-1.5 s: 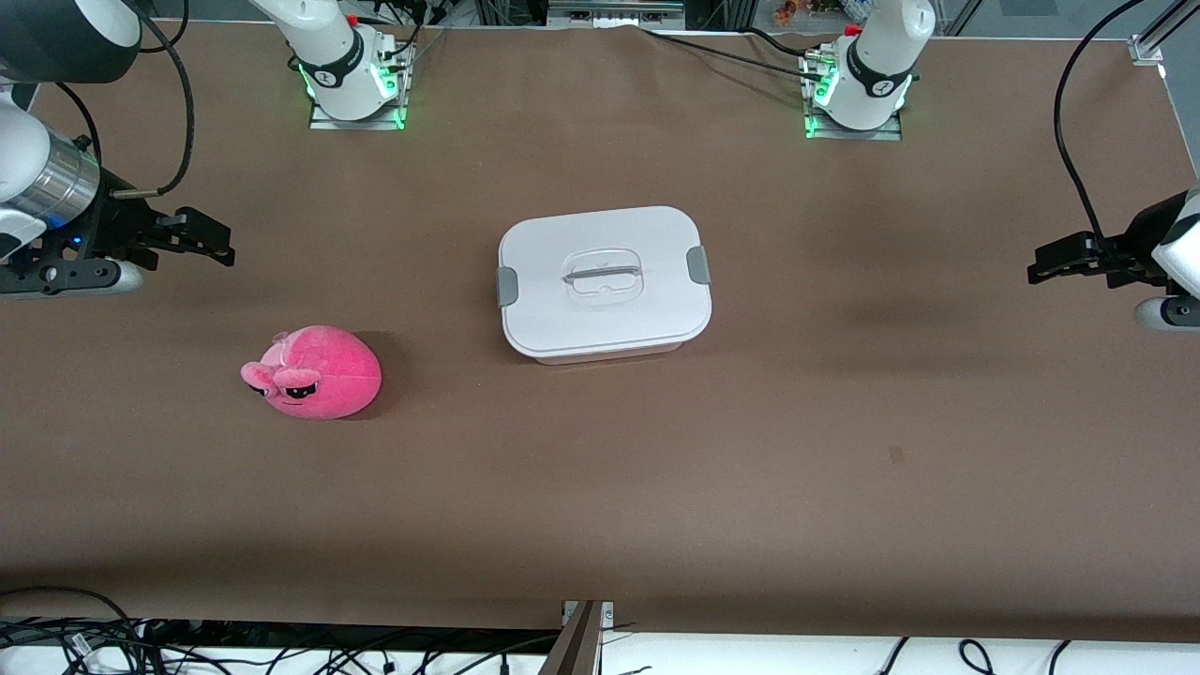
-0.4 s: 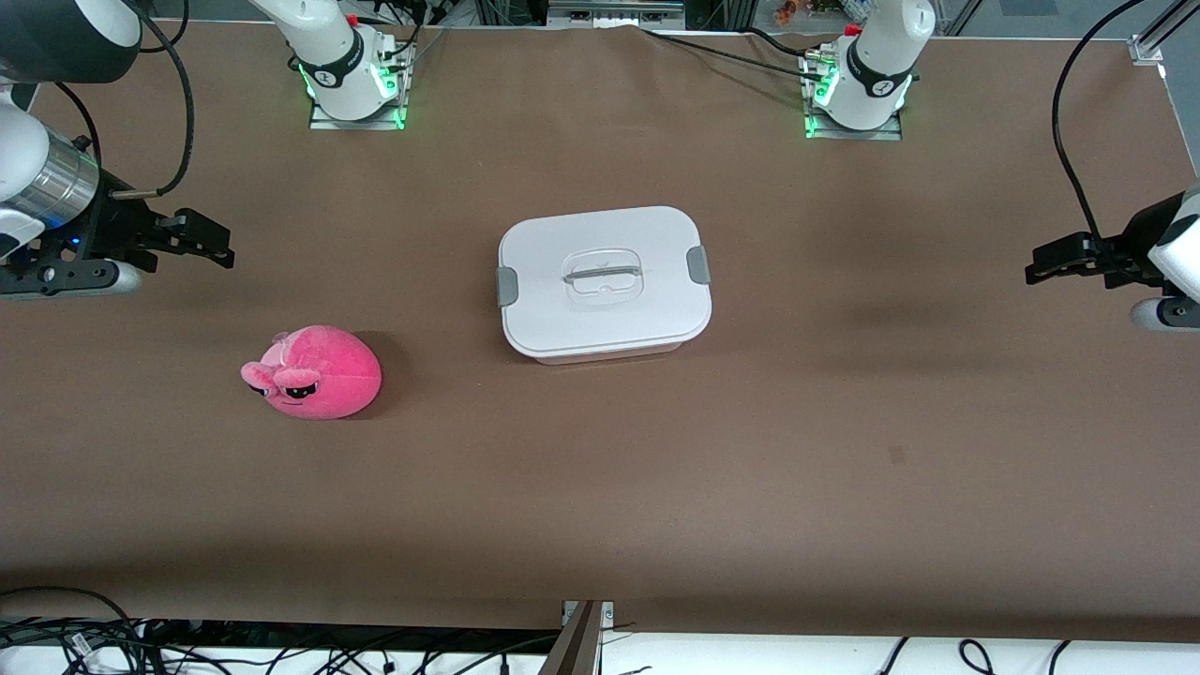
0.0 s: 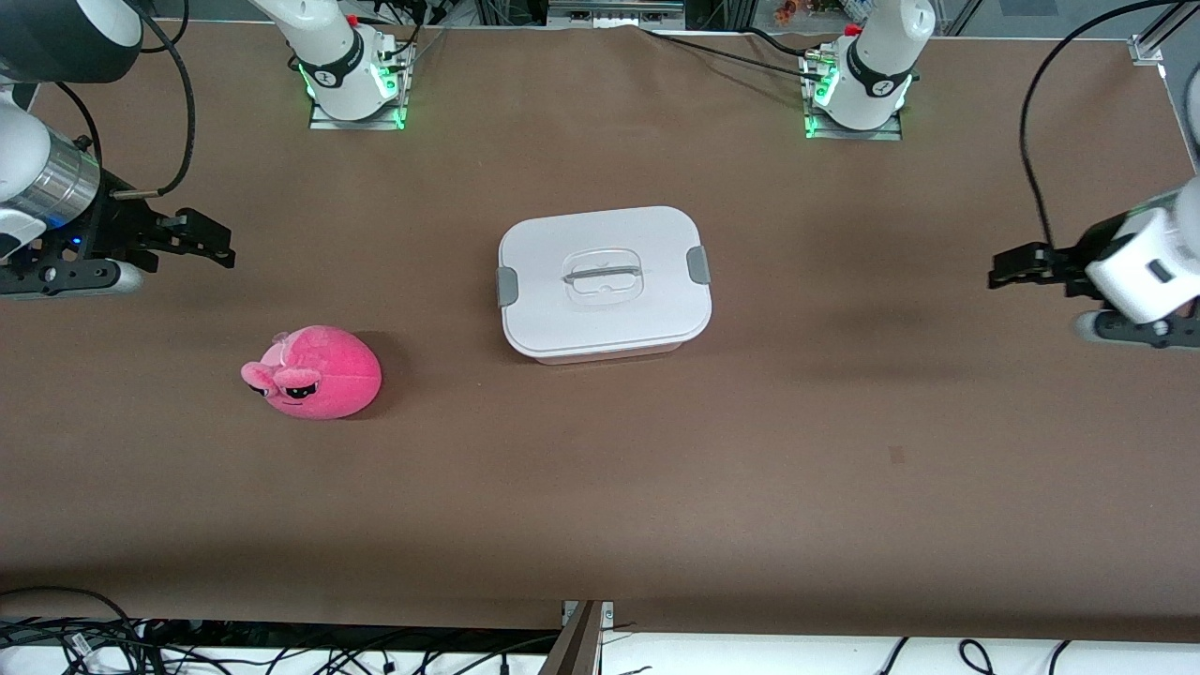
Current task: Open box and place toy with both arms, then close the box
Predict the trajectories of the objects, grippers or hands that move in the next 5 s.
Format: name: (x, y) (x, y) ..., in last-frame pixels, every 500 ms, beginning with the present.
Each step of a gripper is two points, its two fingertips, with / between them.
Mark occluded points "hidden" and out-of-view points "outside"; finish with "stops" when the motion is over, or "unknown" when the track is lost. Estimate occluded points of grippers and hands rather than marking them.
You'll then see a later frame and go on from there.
white box lid with handle: (604, 279) (604, 279) (604, 279) (604, 279) (604, 279) (604, 279) (604, 279) (608, 269) (678, 290) (835, 353) (970, 370)
robot's left gripper: (988, 281)/(1059, 288) (839, 258)/(905, 282) (711, 239)/(762, 279) (600, 232)/(631, 280) (591, 256)/(610, 301) (591, 255)/(605, 299) (601, 268)/(604, 278) (605, 258)/(606, 262) (660, 257)/(662, 261) (836, 331)/(839, 335) (978, 358)/(981, 363)
robot's right gripper: (158, 265)/(228, 261) (158, 265)/(228, 261) (157, 265)/(228, 261) (158, 265)/(228, 261) (158, 265)/(228, 261) (158, 265)/(228, 261) (158, 265)/(228, 261) (163, 275)/(232, 271) (229, 323)/(288, 320) (247, 342)/(303, 339) (270, 361)/(317, 358)

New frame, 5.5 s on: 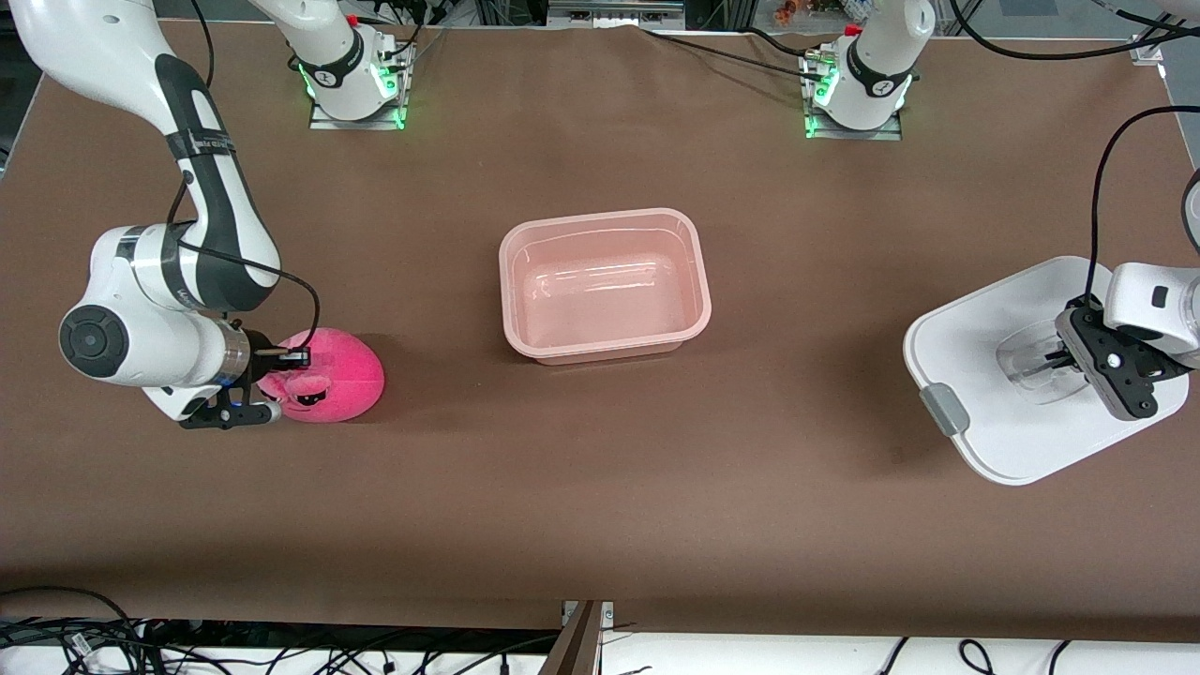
white box lid with handle: (1046, 369) (1035, 371) (1016, 385) (1013, 391) (1007, 394) (1007, 394) (1005, 394) (994, 394) (936, 383) (833, 358) (713, 307)
pink plush toy: (322, 375) (332, 377) (381, 359) (435, 335) (477, 315) (524, 278) (532, 281) (589, 287) (613, 289) stops
robot's left gripper: (1055, 358)/(1058, 363) (1047, 363)/(1049, 367) (1025, 377)/(1027, 381) (1023, 384)/(1025, 388) (1016, 385)/(1018, 389) (1017, 385)/(1020, 389) (1015, 385)/(1018, 390) (1002, 386)/(1005, 390) (947, 385)/(949, 389) (846, 356)/(847, 361) (714, 300)/(715, 304)
robot's right gripper: (293, 362)/(303, 361) (305, 364)/(308, 363) (348, 347)/(352, 346) (411, 319)/(413, 316) (466, 283)/(467, 280) (518, 250)/(518, 246) (524, 255)/(524, 251) (539, 279)/(538, 240) (523, 293)/(526, 235) (370, 356)/(394, 293) (254, 350)/(295, 287)

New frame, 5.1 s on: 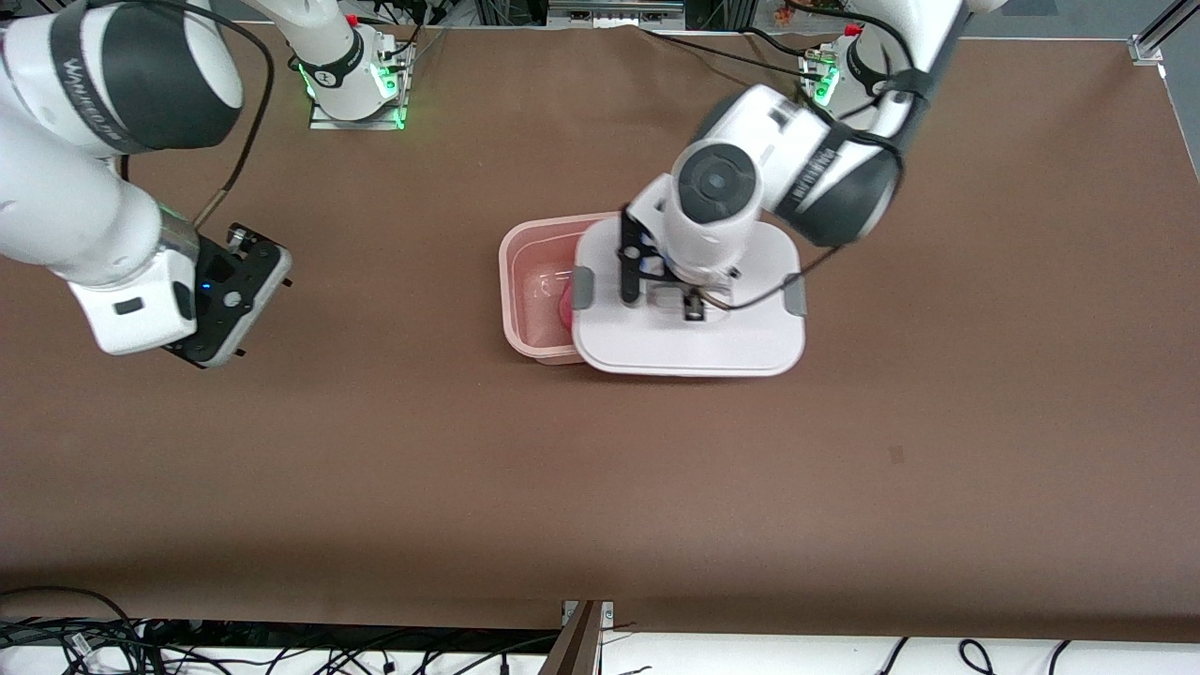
white box lid with handle: (688, 296) (621, 282) (614, 281) (609, 280) stops
robot's left gripper: (690, 288)/(690, 293) (620, 271)/(621, 275) (611, 265)/(612, 269) (609, 268)/(610, 272) (602, 272)/(603, 276) (601, 271)/(602, 274) (603, 270)/(604, 274) (603, 270)/(604, 274) (601, 255)/(608, 294) (694, 303)/(724, 358) (854, 374)/(904, 420)
robot's right gripper: (238, 348)/(281, 285) (194, 330)/(249, 274) (189, 299)/(259, 266) (181, 285)/(253, 261) (163, 294)/(237, 275) (148, 276)/(221, 262) (145, 261)/(218, 250) (140, 256)/(213, 246) (134, 252)/(208, 242) (126, 251)/(199, 241) (123, 253)/(198, 244)

